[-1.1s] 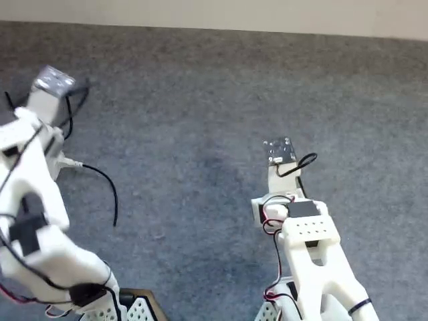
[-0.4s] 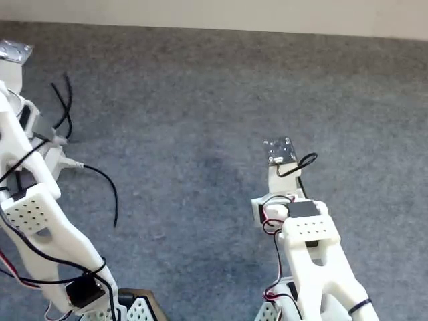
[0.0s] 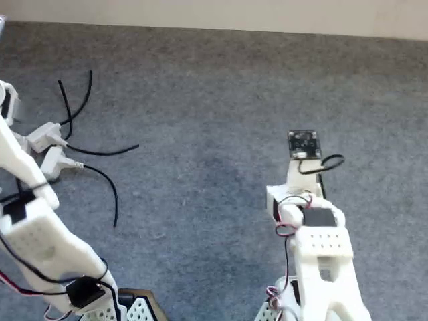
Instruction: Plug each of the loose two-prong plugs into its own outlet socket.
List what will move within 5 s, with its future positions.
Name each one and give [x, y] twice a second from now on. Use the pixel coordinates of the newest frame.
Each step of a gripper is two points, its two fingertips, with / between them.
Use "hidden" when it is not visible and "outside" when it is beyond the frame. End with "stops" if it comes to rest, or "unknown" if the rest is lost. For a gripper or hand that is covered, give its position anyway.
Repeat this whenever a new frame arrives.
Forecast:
left gripper: [3, 118]/[17, 123] [43, 143]/[59, 151] [99, 205]/[111, 210] [100, 211]/[112, 216] [101, 218]/[112, 222] [102, 222]/[112, 226] stops
right gripper: [286, 190]/[301, 189] [291, 187]/[309, 190] [290, 203]/[308, 206] [301, 213]/[316, 216] [312, 223]/[324, 226] [318, 229]/[329, 231] stops

